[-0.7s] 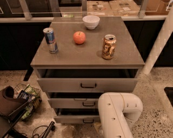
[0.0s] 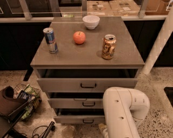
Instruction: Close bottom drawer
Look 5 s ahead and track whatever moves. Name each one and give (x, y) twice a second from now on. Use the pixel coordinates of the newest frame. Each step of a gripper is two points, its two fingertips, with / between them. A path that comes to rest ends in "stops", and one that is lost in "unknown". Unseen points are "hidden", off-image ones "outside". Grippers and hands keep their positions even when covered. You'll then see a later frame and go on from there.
robot gripper: (101, 124)/(99, 125) (106, 127)/(104, 128) (108, 128)/(107, 129) (108, 127)/(106, 129) (104, 123)/(102, 125) (103, 123)/(102, 124) (103, 120)/(101, 122) (104, 120)/(103, 121) (107, 122)/(106, 124) (108, 123)/(107, 124) (103, 121)/(102, 122)

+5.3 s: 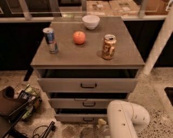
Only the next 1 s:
robot gripper: (100, 119)/(99, 121) (99, 118)/(98, 119) (97, 116)/(96, 118)

